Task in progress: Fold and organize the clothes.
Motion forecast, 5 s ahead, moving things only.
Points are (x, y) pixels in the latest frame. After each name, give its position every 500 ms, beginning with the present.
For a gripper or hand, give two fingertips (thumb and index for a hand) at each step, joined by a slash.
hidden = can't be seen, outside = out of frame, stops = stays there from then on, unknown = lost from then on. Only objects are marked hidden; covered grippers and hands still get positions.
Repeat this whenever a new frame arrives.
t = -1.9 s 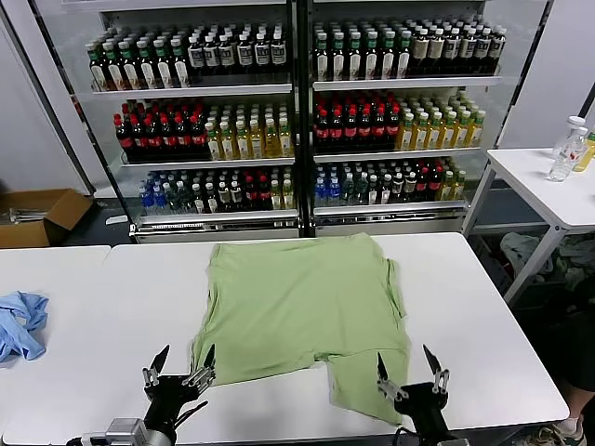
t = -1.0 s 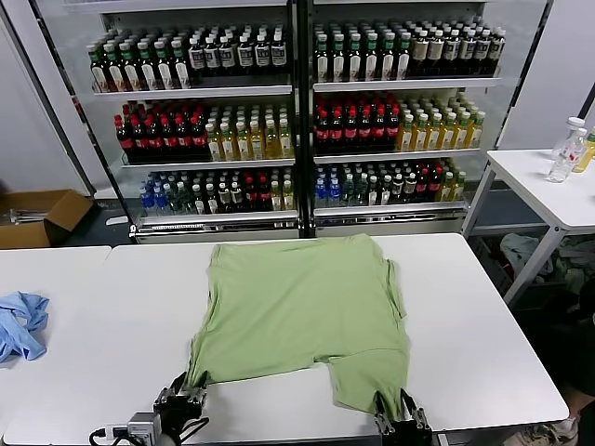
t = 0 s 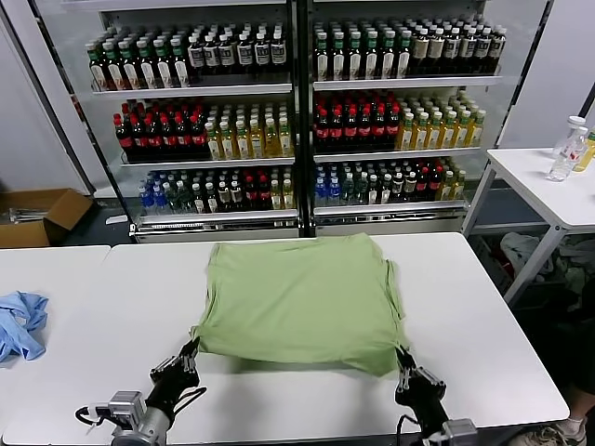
green shirt: (302, 305) (301, 286) (301, 284) (300, 284) (302, 285) (305, 291) (308, 310) (311, 333) stops
grey handheld controller: hidden (587, 252) (587, 259) (582, 279) (580, 284) hidden hidden hidden (589, 254) (579, 248) (567, 241)
human hand: outside (593, 278)/(571, 269) (593, 284)/(573, 266) (593, 304)/(565, 288) (593, 309)/(566, 298) outside outside outside (593, 279)/(577, 265) (592, 268)/(563, 258) (591, 254)/(546, 249)
robot's left gripper: (194, 340)/(196, 340) (202, 315)/(204, 314) (208, 298)/(213, 298) (185, 307)/(210, 305) (194, 321)/(216, 319) (208, 323)/(211, 322) (202, 346)/(204, 345) (194, 384)/(198, 383) (177, 355)/(203, 352) (194, 318)/(228, 314) (203, 295)/(235, 294)
robot's right gripper: (404, 337)/(401, 338) (400, 292)/(397, 292) (392, 276)/(380, 279) (411, 297)/(381, 303) (404, 314)/(384, 317) (399, 322)/(396, 322) (404, 350)/(400, 350) (425, 372)/(412, 375) (443, 329)/(406, 337) (411, 280)/(378, 286) (392, 259)/(362, 264)

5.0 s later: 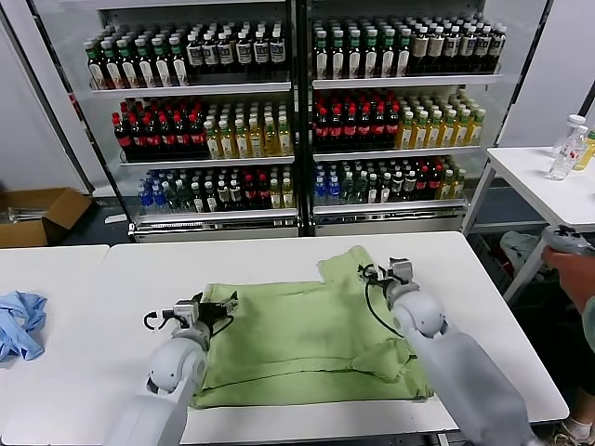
green shirt: (311, 337) (311, 336) (308, 334) (307, 333) (308, 334) (305, 346) (303, 355) (303, 355) (303, 354) (290, 352) (258, 351)
grey handheld controller: (567, 241) (567, 256) (574, 253) (585, 243) hidden hidden hidden hidden (590, 298) (579, 293) (576, 284)
human hand: (591, 254)/(546, 249) (592, 255)/(546, 270) (593, 270)/(553, 266) (593, 268)/(570, 259) outside outside outside outside (593, 324)/(585, 315) (592, 303)/(560, 304) (592, 305)/(551, 290)
robot's left gripper: (203, 295)/(235, 294) (203, 290)/(229, 290) (212, 298)/(220, 298) (216, 293)/(217, 293) (206, 288)/(208, 288) (201, 310)/(203, 310) (197, 331)/(205, 331) (182, 346)/(214, 345) (189, 355)/(215, 352) (189, 346)/(193, 345) (145, 327)/(148, 327)
robot's right gripper: (392, 259)/(362, 264) (378, 262)/(357, 264) (363, 268)/(359, 268) (363, 255)/(361, 255) (379, 255)/(376, 255) (389, 290)/(387, 290) (400, 319)/(389, 320) (411, 334)/(379, 339) (415, 342)/(379, 349) (416, 347)/(379, 354) (418, 346)/(381, 353)

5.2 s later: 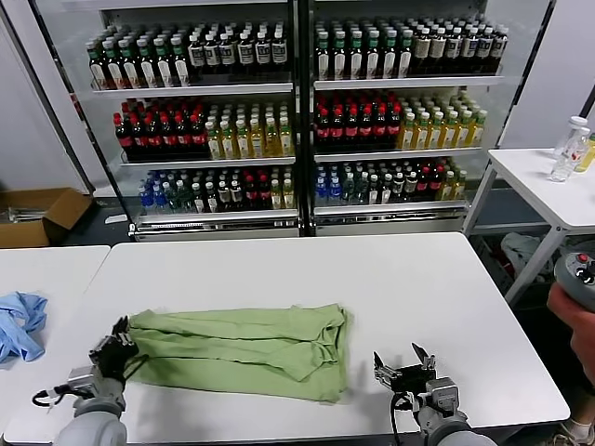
green shirt: (241, 351) (232, 349) (232, 349) (231, 349) (231, 348) (198, 347) (205, 345) (231, 344) (235, 346) stops
grey handheld controller: (579, 280) (570, 283) (558, 296) (552, 297) (547, 298) hidden hidden hidden hidden (576, 295) (579, 295)
human hand: (593, 315)/(554, 285) (589, 302)/(536, 277) (578, 282)/(524, 291) (570, 288)/(523, 298) (561, 293)/(523, 306) outside outside outside outside (588, 301)/(556, 303) (585, 301)/(564, 310)
robot's left gripper: (124, 320)/(127, 319) (105, 316)/(120, 313) (119, 325)/(155, 318) (115, 339)/(151, 332) (126, 337)/(139, 334) (102, 323)/(104, 323) (105, 296)/(107, 295) (213, 294)/(215, 293) (266, 315)/(278, 312) (211, 313)/(242, 306) (171, 331)/(203, 321)
robot's right gripper: (416, 346)/(379, 353) (416, 346)/(379, 353) (418, 346)/(381, 352) (416, 346)/(379, 352) (416, 347)/(379, 354) (415, 343)/(379, 349) (411, 338)/(375, 345) (414, 336)/(377, 343) (414, 333)/(376, 340) (414, 330)/(377, 337) (413, 326)/(376, 333)

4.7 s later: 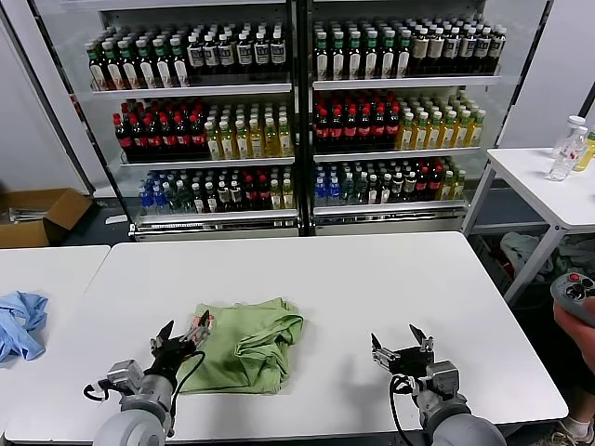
green shirt: (237, 347) (237, 347) (215, 343) (194, 340) (196, 336) (214, 332) (232, 328) (257, 326) (273, 325) (279, 323) (293, 316)
grey handheld controller: (576, 295) (581, 295) (583, 281) (586, 267) hidden hidden hidden hidden hidden hidden hidden
human hand: (588, 301)/(556, 303) (583, 301)/(570, 314) (586, 300)/(571, 302) (590, 298)/(573, 290) outside outside outside outside outside outside outside
robot's left gripper: (179, 317)/(212, 308) (176, 339)/(209, 329) (193, 339)/(207, 333) (194, 329)/(195, 328) (89, 296)/(91, 294) (123, 292)/(125, 291) (247, 314)/(249, 314) (309, 300)/(321, 301) (257, 291)/(290, 289) (179, 313)/(219, 306) (158, 326)/(199, 317)
robot's right gripper: (413, 328)/(376, 335) (412, 326)/(375, 333) (411, 324)/(375, 331) (411, 323)/(374, 330) (413, 317)/(376, 324) (416, 315)/(378, 322) (432, 316)/(392, 321) (432, 303)/(392, 310) (409, 301)/(371, 306) (353, 316)/(319, 318) (330, 313)/(314, 314)

